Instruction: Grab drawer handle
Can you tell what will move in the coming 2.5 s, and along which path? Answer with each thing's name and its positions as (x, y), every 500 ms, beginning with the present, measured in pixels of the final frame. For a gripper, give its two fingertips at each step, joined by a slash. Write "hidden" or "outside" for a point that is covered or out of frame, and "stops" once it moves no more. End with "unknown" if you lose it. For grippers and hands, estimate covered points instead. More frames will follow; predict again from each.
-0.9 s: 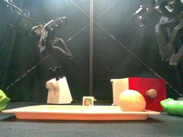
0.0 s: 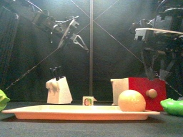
left gripper: (89, 52)/(87, 51) (105, 67)/(103, 66) (115, 78)/(113, 77) (116, 81)/(113, 80) stops
right gripper: (151, 80)/(162, 79) (151, 86)/(161, 85) (150, 92)/(161, 90) (149, 95)/(161, 94) (147, 97)/(160, 96) (150, 99)/(160, 97)

